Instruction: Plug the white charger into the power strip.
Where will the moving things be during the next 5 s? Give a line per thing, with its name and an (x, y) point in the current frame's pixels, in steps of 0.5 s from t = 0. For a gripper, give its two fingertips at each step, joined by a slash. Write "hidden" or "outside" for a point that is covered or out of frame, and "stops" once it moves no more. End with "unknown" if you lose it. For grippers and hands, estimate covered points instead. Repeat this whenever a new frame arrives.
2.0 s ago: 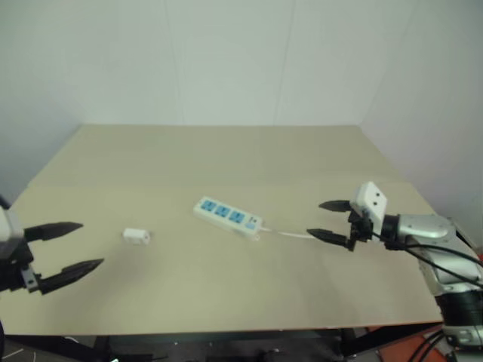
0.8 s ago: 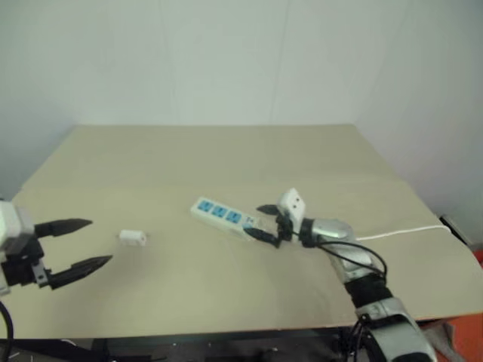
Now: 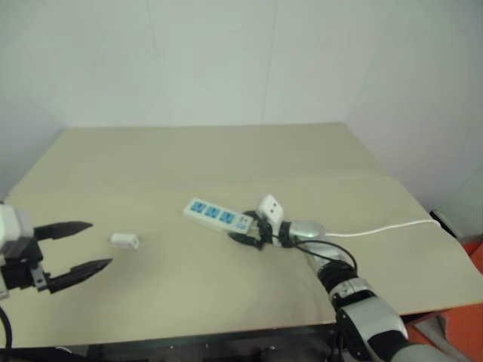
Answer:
white power strip with blue sockets: (218, 217) (216, 219) (217, 247) (215, 252) (211, 257) (205, 263) (199, 270) stops
white charger: (125, 241) (123, 242) (121, 243) (118, 243) (113, 246) (107, 249) (102, 251) (103, 251) (107, 248) stops
left gripper: (93, 225)/(113, 259) (93, 223)/(113, 258) (97, 222)/(115, 257) (98, 221)/(117, 256) (96, 217)/(111, 252) (91, 212)/(101, 246) (87, 206)/(91, 240) (95, 208)/(90, 242) (110, 219)/(98, 248) (121, 225)/(105, 254) (124, 233)/(108, 261)
right gripper: (240, 213)/(227, 234) (241, 217)/(229, 238) (246, 238)/(237, 265) (242, 241)/(234, 272) (237, 244)/(231, 275) (232, 249)/(226, 279) (226, 253)/(222, 284) stops

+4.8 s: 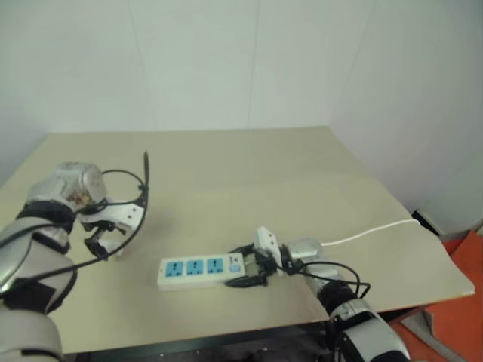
white charger: (108, 247) (110, 247) (112, 246) (109, 246) (139, 244) (178, 242) (217, 240) (214, 257) (212, 261) stops
left gripper: (124, 231)/(107, 260) (124, 235)/(108, 263) (125, 238)/(115, 259) (122, 240)/(118, 256) (151, 236)/(149, 250) (188, 229)/(189, 243) (225, 223)/(228, 235) (224, 242)/(225, 255) (222, 247)/(223, 260) stops

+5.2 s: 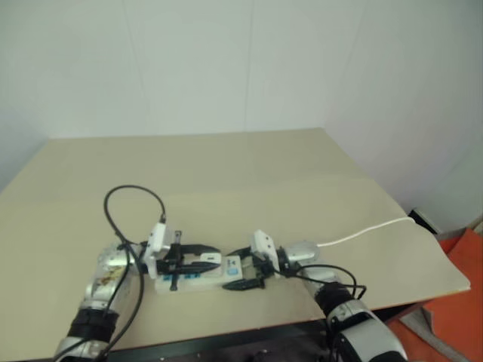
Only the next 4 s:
white power strip with blue sockets: (198, 275) (198, 275) (198, 276) (198, 276) (198, 276) (198, 275) (206, 271) stops
white charger: (211, 265) (210, 267) (210, 268) (210, 269) (210, 269) (212, 269) (219, 265) stops
left gripper: (220, 251)/(221, 265) (220, 254)/(221, 268) (220, 256)/(221, 270) (217, 258)/(219, 286) (215, 258)/(216, 295) (192, 244)/(189, 279) (168, 241)/(167, 278) (136, 256)/(135, 295) (133, 259)/(133, 298)
right gripper: (225, 256)/(222, 287) (224, 256)/(221, 287) (224, 256)/(220, 288) (224, 257)/(220, 288) (223, 257)/(220, 288) (223, 256)/(222, 289) (254, 244)/(253, 274) (290, 238)/(289, 268) (298, 237)/(298, 267)

